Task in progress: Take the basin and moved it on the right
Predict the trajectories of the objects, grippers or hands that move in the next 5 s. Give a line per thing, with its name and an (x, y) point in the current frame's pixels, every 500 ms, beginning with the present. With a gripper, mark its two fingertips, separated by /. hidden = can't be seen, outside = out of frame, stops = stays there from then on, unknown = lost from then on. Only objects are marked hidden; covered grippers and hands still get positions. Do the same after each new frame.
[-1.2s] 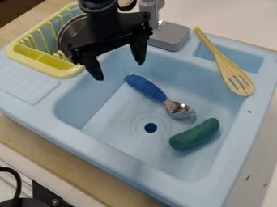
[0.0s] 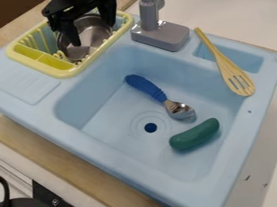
small steel pot with handles: (85, 38) (85, 38) (85, 38) (85, 38) (85, 38) (84, 37) (82, 36) (79, 33) (75, 28) (78, 17) (92, 13)
black robot gripper: (77, 45)/(111, 26) (85, 41)/(116, 22) (89, 40)/(118, 22) (89, 44)/(118, 26) (88, 48)/(118, 30) (98, 42)/(114, 32) (105, 35)/(109, 32) (98, 25)/(103, 23) (89, 13)/(95, 12) (92, 1)/(97, 0) (104, 0)/(110, 0)

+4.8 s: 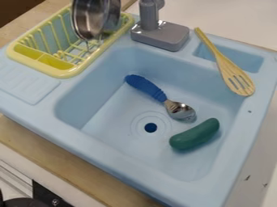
small steel pot with handles: (96, 14) (87, 13) (64, 18) (40, 27) (27, 45) (24, 55) (22, 57) (19, 60) stops
black robot gripper: (106, 0)/(112, 0) (100, 0)/(106, 0) (79, 0)/(85, 0) (58, 3)/(63, 3) (45, 20)/(50, 18) (49, 37)/(53, 35) (48, 43)/(52, 41) (40, 42)/(48, 36) (33, 32)/(57, 13) (52, 27)/(82, 3) (68, 24)/(100, 3)

